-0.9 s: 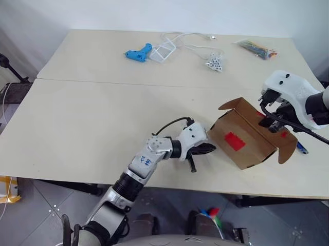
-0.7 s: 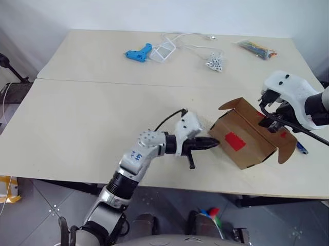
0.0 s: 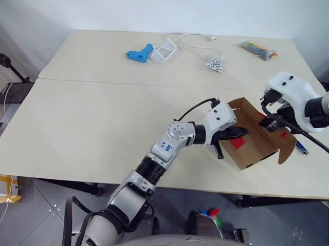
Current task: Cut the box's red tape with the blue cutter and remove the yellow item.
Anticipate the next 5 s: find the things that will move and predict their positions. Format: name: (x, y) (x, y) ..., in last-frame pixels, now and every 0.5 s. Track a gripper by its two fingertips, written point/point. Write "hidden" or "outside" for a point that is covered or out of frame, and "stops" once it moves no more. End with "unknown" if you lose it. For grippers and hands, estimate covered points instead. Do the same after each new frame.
brown cardboard box: (252, 133) (251, 133) (265, 135) (257, 136) (239, 139) (230, 145) (228, 143) (228, 143) (230, 144) (231, 144) (234, 144)
yellow and white plush toy: hidden hidden hidden (236, 141) (217, 142) (207, 147) (205, 147) (204, 148) (206, 148) (207, 149) (209, 145)
left gripper: (247, 131)/(248, 132) (250, 128)/(251, 129) (249, 136)/(250, 137) (227, 139)/(228, 141) (202, 135)/(203, 137) (176, 129)/(178, 134) (137, 128)/(143, 143) (127, 127)/(134, 145) (181, 129)/(185, 150) (214, 139)/(218, 156) (212, 139)/(214, 148)
right gripper: (258, 124)/(260, 125) (256, 122)/(258, 125) (280, 125)/(282, 126) (275, 129)/(276, 131) (259, 137)/(260, 138) (261, 136)/(258, 141) (283, 118)/(270, 133) (288, 122)/(276, 144) (286, 136)/(274, 162) (277, 144)/(264, 174) (274, 145)/(261, 175)

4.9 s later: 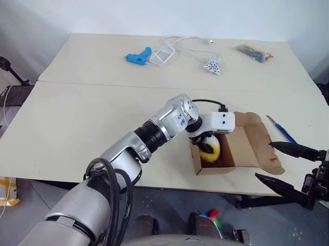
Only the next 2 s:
brown cardboard box: (234, 144) (233, 143) (225, 144) stops
yellow and white plush toy: (209, 148) (210, 131) (147, 90) (80, 122) (85, 129)
left gripper: (211, 143)/(213, 152) (215, 122)/(216, 130) (143, 83)/(148, 86) (72, 115)/(80, 118) (67, 118)/(83, 125)
right gripper: (268, 144)/(255, 174) (298, 149)/(283, 178) (281, 130)/(270, 162) (256, 125)/(250, 158) (254, 125)/(248, 155)

